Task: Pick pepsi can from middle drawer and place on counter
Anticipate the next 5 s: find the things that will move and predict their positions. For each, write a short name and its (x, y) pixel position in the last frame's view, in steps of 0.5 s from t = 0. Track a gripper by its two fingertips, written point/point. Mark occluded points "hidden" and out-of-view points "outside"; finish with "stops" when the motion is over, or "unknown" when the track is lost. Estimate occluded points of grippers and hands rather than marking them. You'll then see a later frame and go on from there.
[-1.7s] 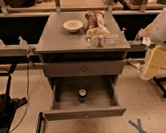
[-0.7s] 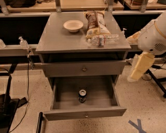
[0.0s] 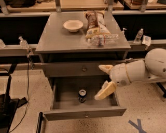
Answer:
robot gripper: (99, 66)/(96, 98) (97, 65)/(93, 96) (94, 63)/(91, 94) (87, 66)/(84, 94) (84, 70)/(81, 98) (85, 76)/(81, 104) (86, 82)/(80, 109) (86, 82)/(80, 109) (87, 82)/(80, 107) (87, 82)/(79, 105) (86, 83)/(79, 102)

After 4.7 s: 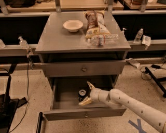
blue pepsi can: (82, 96) (82, 96) (82, 96) (82, 96) (82, 96) (84, 95) (89, 91) (93, 87) (96, 79) (97, 72) (96, 66)
robot gripper: (87, 82)/(79, 104) (85, 84)/(78, 102) (83, 86)/(77, 99) (81, 88)/(77, 97) (81, 88)/(77, 96) (83, 87)/(79, 95) (87, 83)/(84, 92) (91, 79)/(89, 88) (93, 71)/(93, 81) (94, 63)/(95, 73) (92, 57)/(93, 67)

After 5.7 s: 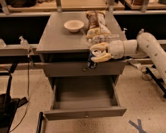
blue pepsi can: (94, 59) (89, 49) (82, 44) (75, 41) (69, 40) (67, 38) (66, 34) (64, 33) (64, 34) (63, 35) (63, 36)
robot gripper: (90, 49)/(92, 59) (84, 38)/(86, 49) (77, 32)/(79, 43) (70, 29)/(71, 38) (64, 27)/(62, 36) (63, 25)/(59, 33) (61, 22)/(58, 29) (61, 21)/(57, 28) (62, 21)/(57, 30) (63, 20)/(56, 33) (65, 20)/(55, 37)

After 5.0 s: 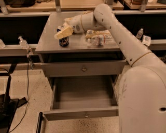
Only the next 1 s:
robot gripper: (65, 20)/(55, 37) (65, 16)/(55, 36) (64, 4)/(52, 28)

